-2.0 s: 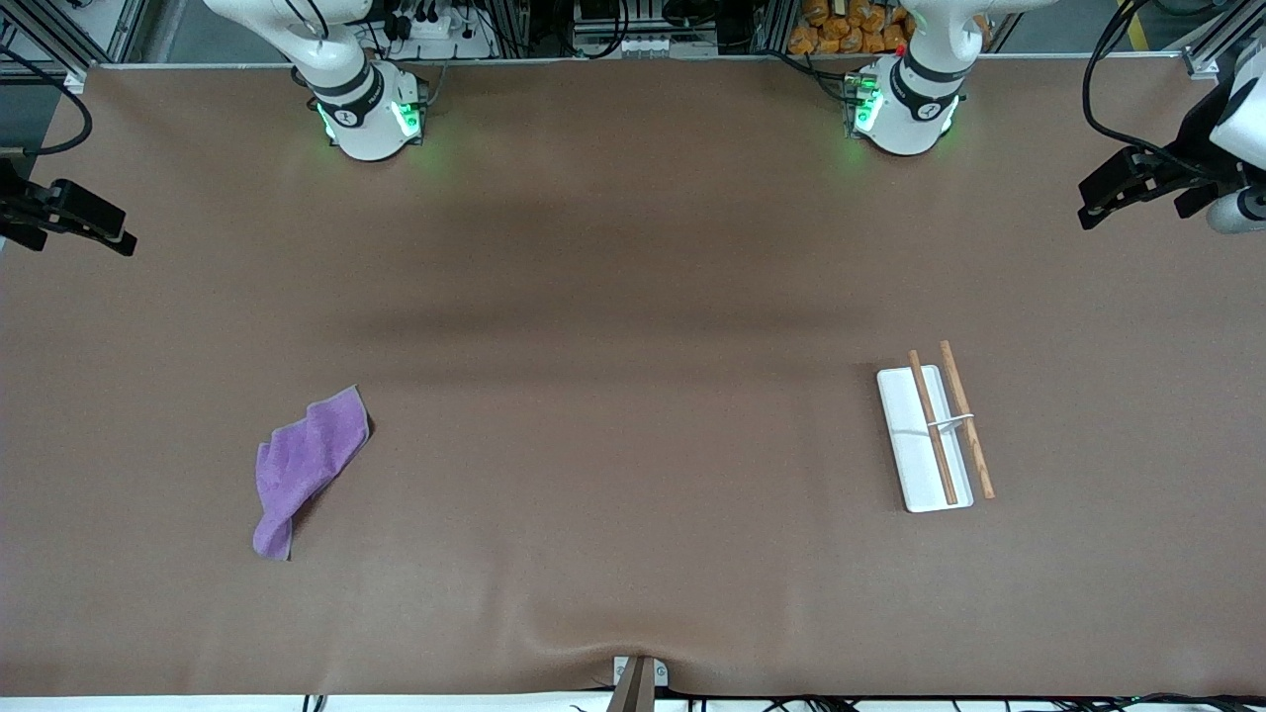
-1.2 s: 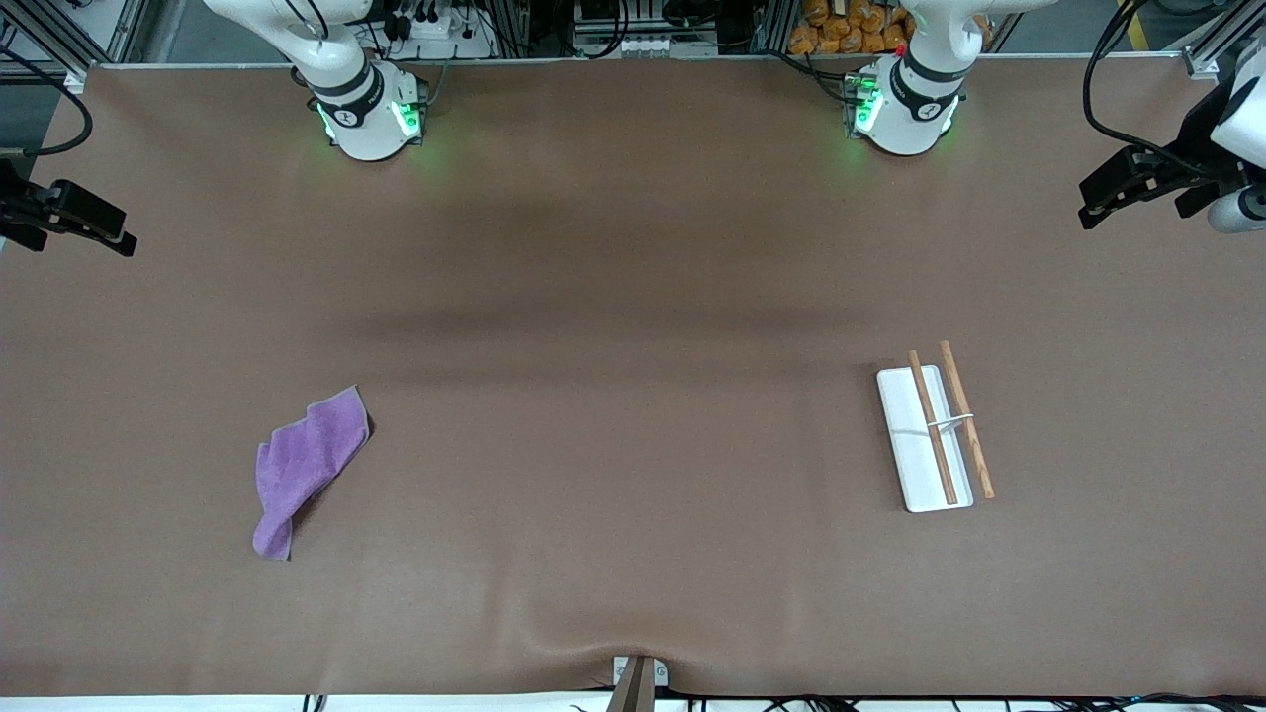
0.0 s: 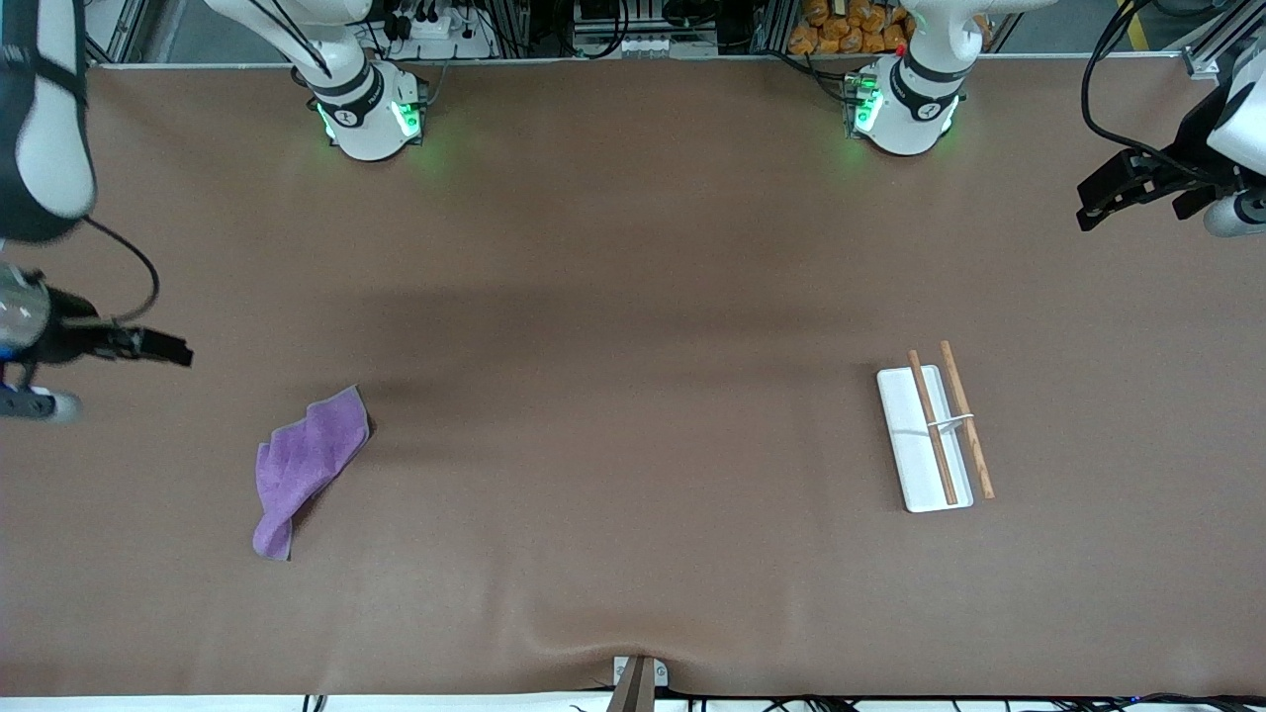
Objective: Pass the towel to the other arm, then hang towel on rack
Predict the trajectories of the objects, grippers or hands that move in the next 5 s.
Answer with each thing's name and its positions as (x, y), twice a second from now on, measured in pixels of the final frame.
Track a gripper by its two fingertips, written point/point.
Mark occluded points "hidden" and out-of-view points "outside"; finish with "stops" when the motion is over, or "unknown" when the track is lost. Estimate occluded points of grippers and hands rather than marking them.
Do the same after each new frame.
purple towel: (307, 463) (307, 463) (307, 463) (307, 463) (307, 463) (307, 463) (306, 463) (303, 470) (313, 498) (433, 453) (572, 376)
robot's left gripper: (1084, 224)/(1172, 213) (1082, 229)/(1169, 218) (1083, 233)/(1170, 222) (1084, 235)/(1171, 224) (1082, 239)/(1170, 228) (1088, 241)/(1175, 230) (1089, 243)/(1177, 232) (1089, 243)/(1176, 232) (1089, 244)/(1177, 232) (1085, 248)/(1171, 237) (1039, 260)/(1119, 251)
robot's right gripper: (116, 350)/(185, 356) (178, 425)/(236, 436) (237, 463)/(287, 477) (240, 498)/(295, 505) (252, 505)/(307, 510) (246, 510)/(297, 519) (265, 518)/(287, 522) (272, 520)/(274, 520) (279, 503)/(282, 503) (409, 457)/(412, 457) (543, 384)/(546, 385)

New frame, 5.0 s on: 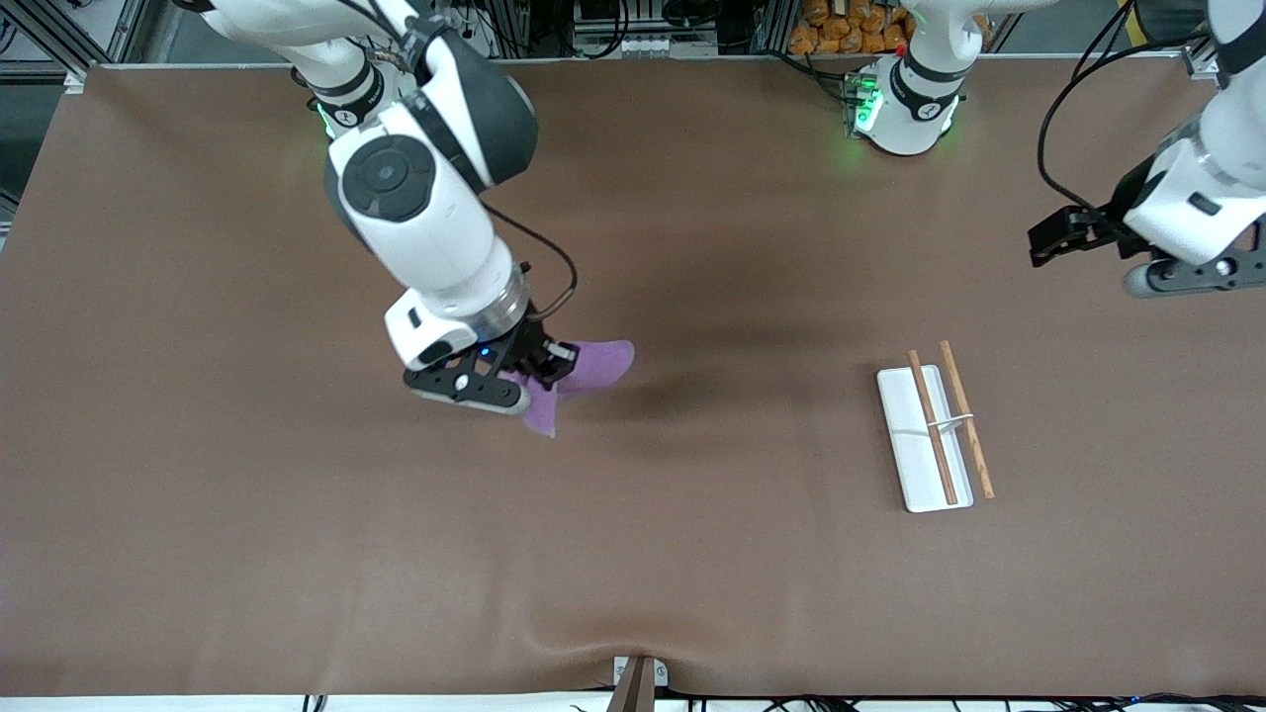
purple towel: (572, 376) (659, 325) (706, 303) (739, 290) (754, 285) (753, 285) (749, 284) (744, 283) stops
robot's left gripper: (1039, 260)/(1119, 251) (961, 295)/(1029, 293) (864, 309)/(921, 295) (841, 325)/(892, 296) (807, 316)/(854, 281) (797, 313)/(839, 272) (789, 308)/(828, 261) (783, 292)/(823, 243) (782, 289)/(822, 240) (777, 274)/(803, 244) (780, 263)/(781, 261)
robot's right gripper: (543, 384)/(546, 385) (639, 319)/(642, 320) (727, 284)/(729, 285) (746, 273)/(748, 275) stops

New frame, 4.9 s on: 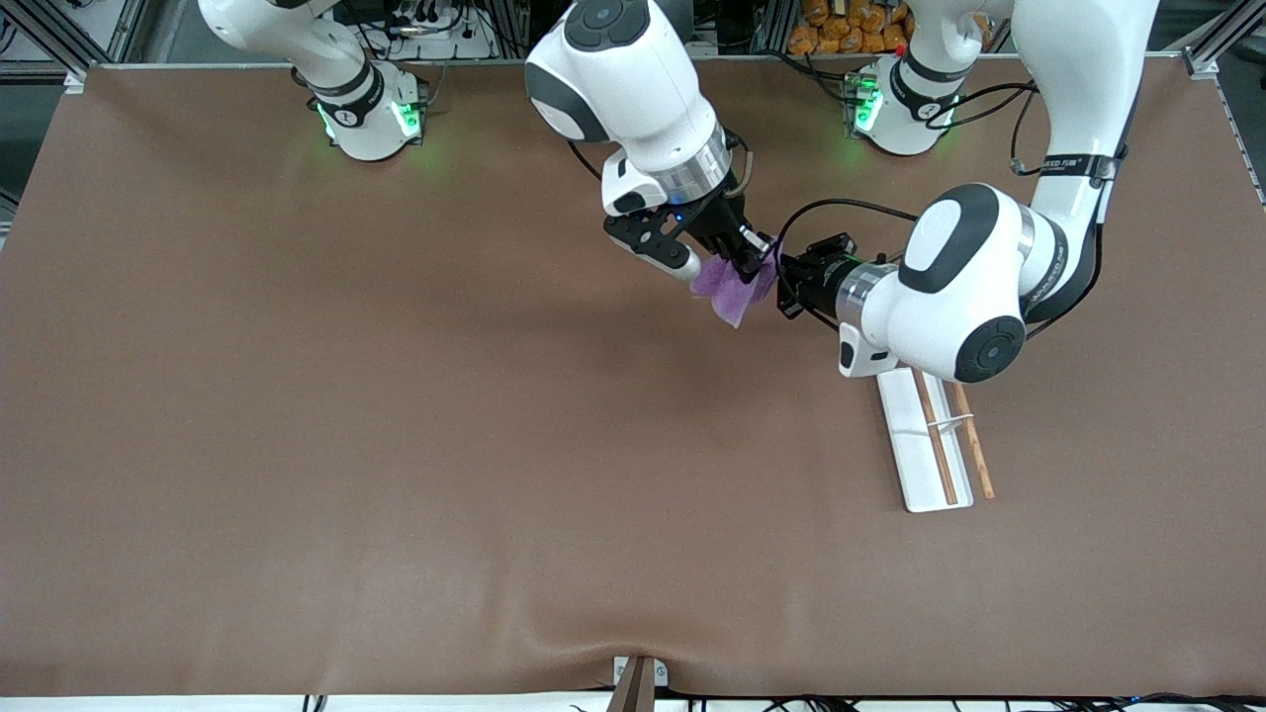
purple towel: (736, 283) (738, 283) (748, 285) (758, 287) (836, 344) (802, 335) (806, 353) (840, 381) (912, 411) (920, 411) (939, 410)
robot's left gripper: (779, 263)/(783, 258) (783, 270)/(783, 270) (805, 285)/(806, 284) (837, 301)/(838, 301) (865, 314)/(866, 314) (868, 312)/(868, 311) (874, 323)/(875, 323) (886, 348)/(887, 347) (935, 381)/(936, 381) (978, 395)/(979, 395) (1024, 393)/(1024, 393)
robot's right gripper: (747, 276)/(749, 277) (747, 276)/(749, 277) (747, 276)/(749, 277) (747, 276)/(749, 277) (730, 269)/(763, 285) (681, 297)/(733, 328) (538, 363)/(595, 392) (368, 385)/(433, 404) (218, 349)/(288, 356) (151, 280)/(229, 276) (141, 247)/(221, 240)

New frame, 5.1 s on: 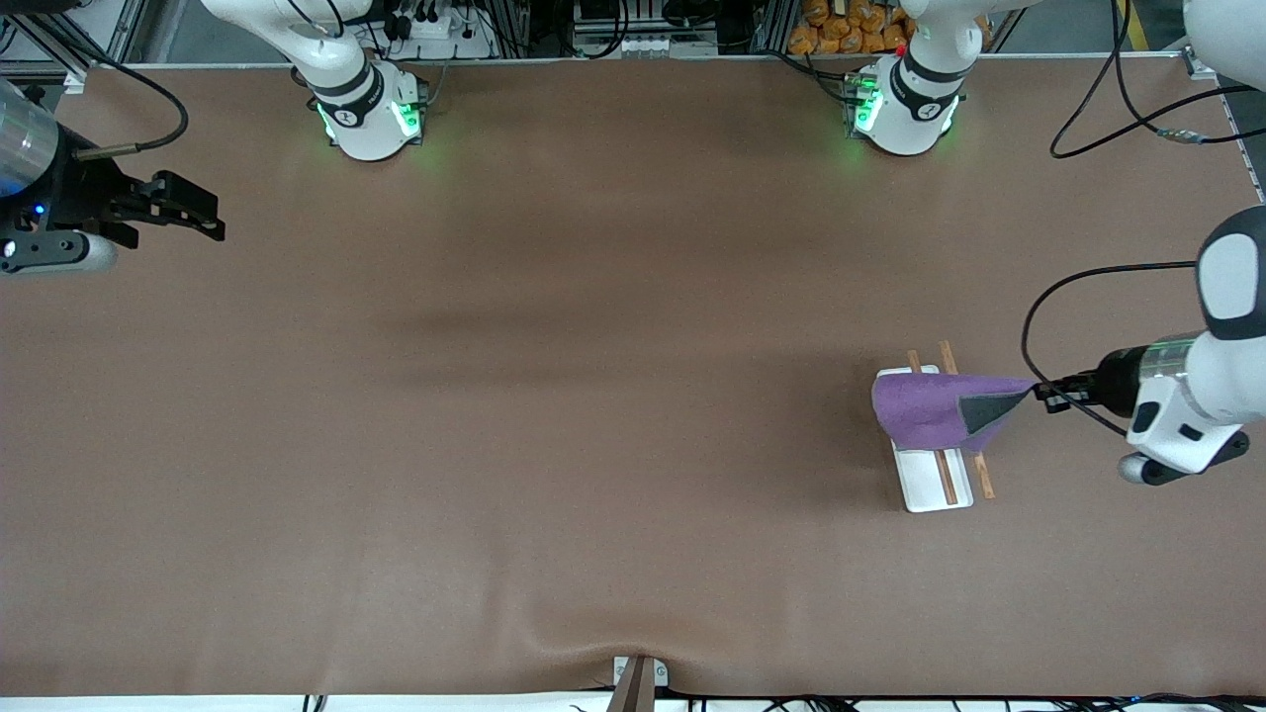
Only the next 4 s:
purple towel: (944, 409) (969, 409) (954, 409) (932, 409) stops
robot's left gripper: (1036, 393)/(1036, 392) (1066, 389)/(1066, 388) (1049, 391)/(1063, 386) (1052, 396)/(1108, 380) (1086, 362)/(1159, 351) (1109, 320)/(1190, 309) (1094, 290)/(1179, 281) (1070, 279)/(1155, 272) (1068, 244)/(1153, 237)
robot's right gripper: (141, 241)/(220, 234) (108, 230)/(192, 217) (66, 226)/(149, 226) (66, 239)/(148, 240) (62, 244)/(144, 246) (36, 241)/(118, 247) (51, 240)/(133, 244) stops

